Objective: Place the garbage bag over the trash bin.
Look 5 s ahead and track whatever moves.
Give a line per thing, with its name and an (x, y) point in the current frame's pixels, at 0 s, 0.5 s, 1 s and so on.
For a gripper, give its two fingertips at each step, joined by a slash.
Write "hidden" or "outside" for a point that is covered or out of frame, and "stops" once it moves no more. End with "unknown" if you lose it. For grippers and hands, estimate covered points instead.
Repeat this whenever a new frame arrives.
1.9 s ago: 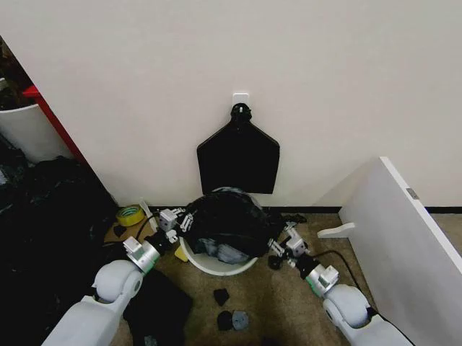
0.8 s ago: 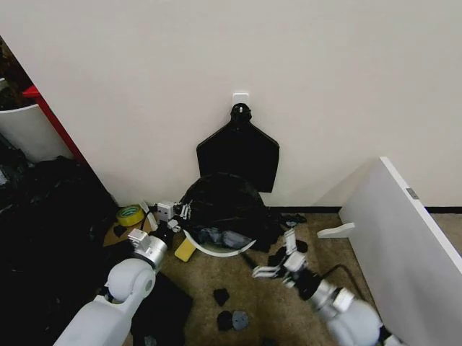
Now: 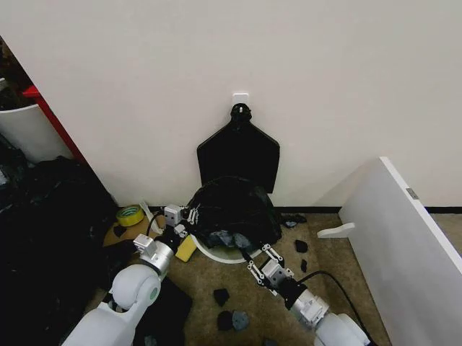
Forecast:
black garbage bag: (233, 215) (232, 215) (234, 222) (237, 222) (242, 222) (244, 222) (247, 229) (250, 235) (252, 238) stops
white round trash bin: (229, 222) (230, 219) (233, 220) (237, 221) (241, 222) (244, 222) (247, 229) (250, 233) (251, 234) stops
robot's left gripper: (199, 196)/(201, 197) (197, 195)/(198, 195) (198, 196)/(199, 197) (203, 200)/(204, 200) (209, 204)/(210, 204) (204, 202)/(205, 202) (214, 209)/(215, 209) (216, 215)/(216, 215) (217, 216)/(218, 216) stops
robot's right gripper: (247, 240)/(240, 247) (239, 250)/(239, 250) (233, 279)/(233, 279) (240, 268)/(240, 268) (256, 251)/(254, 253) (262, 269)/(256, 292) (250, 237)/(242, 254) (250, 229)/(250, 229) (259, 229)/(259, 229) (256, 218)/(256, 218) (266, 208)/(266, 208)

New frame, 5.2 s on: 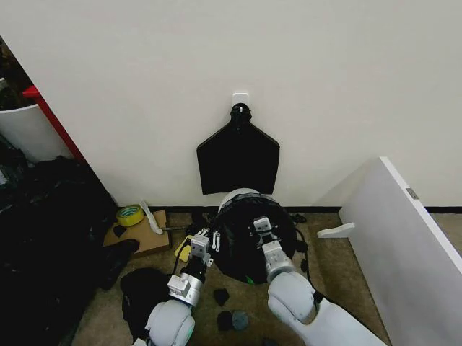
robot's right gripper: (255, 212)/(255, 212) (249, 230)/(249, 230) (253, 217)/(253, 217) (240, 230)/(240, 230) (257, 228)/(257, 228) (246, 224)/(246, 224) (245, 216)/(244, 216) (257, 212)/(257, 212) (247, 216)/(247, 216) (257, 213)/(257, 213) (250, 216)/(250, 216)

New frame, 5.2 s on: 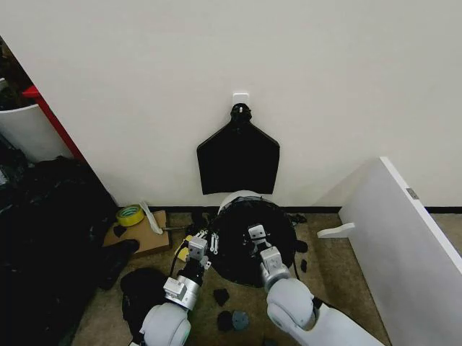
black garbage bag: (253, 241) (253, 241) (255, 242) (253, 239) (251, 236) (247, 237) (244, 241) (245, 252) (245, 263) (246, 268) (245, 263)
white round trash bin: (253, 238) (253, 238) (254, 239) (252, 236) (250, 234) (246, 235) (245, 239) (247, 245) (250, 251) stops
robot's left gripper: (219, 218)/(219, 219) (219, 218)/(219, 219) (220, 219)/(220, 219) (219, 217)/(220, 217) (216, 215)/(217, 215) (208, 216)/(209, 216) (218, 229)/(218, 230) (223, 234)/(223, 234) stops
robot's right gripper: (246, 221)/(246, 221) (254, 232)/(254, 232) (242, 227)/(242, 227) (256, 232)/(256, 232) (242, 218)/(240, 220) (228, 225)/(212, 247) (271, 172)/(245, 200) (268, 198)/(251, 229) (273, 199)/(258, 229) (277, 202)/(264, 232) (279, 191)/(263, 217)

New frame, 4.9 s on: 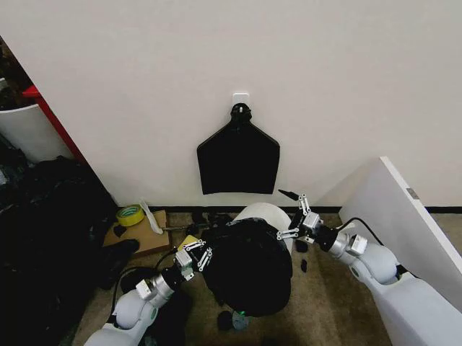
black garbage bag: (246, 266) (240, 251) (221, 229) (214, 220) (217, 219) (219, 223) (221, 237) (232, 254) (237, 261) stops
white round trash bin: (251, 255) (242, 246) (226, 232) (222, 227) (226, 226) (226, 229) (223, 238) (232, 255) (237, 262) stops
robot's left gripper: (223, 234)/(224, 235) (211, 224)/(211, 224) (189, 226)/(190, 226) (184, 225)/(185, 224) (189, 224)/(189, 224) (189, 224)/(190, 223) (186, 230)/(186, 230) (204, 252)/(205, 252) (197, 253)/(208, 250) (179, 251)/(204, 245) (136, 176)/(170, 176)
robot's right gripper: (278, 193)/(262, 220) (291, 170)/(266, 187) (258, 210)/(237, 241) (259, 226)/(243, 254) (258, 229)/(241, 255) (266, 222)/(250, 251) (290, 189)/(261, 204) (290, 194)/(260, 208) (289, 195)/(259, 210) (291, 195)/(261, 209) (341, 175)/(306, 179)

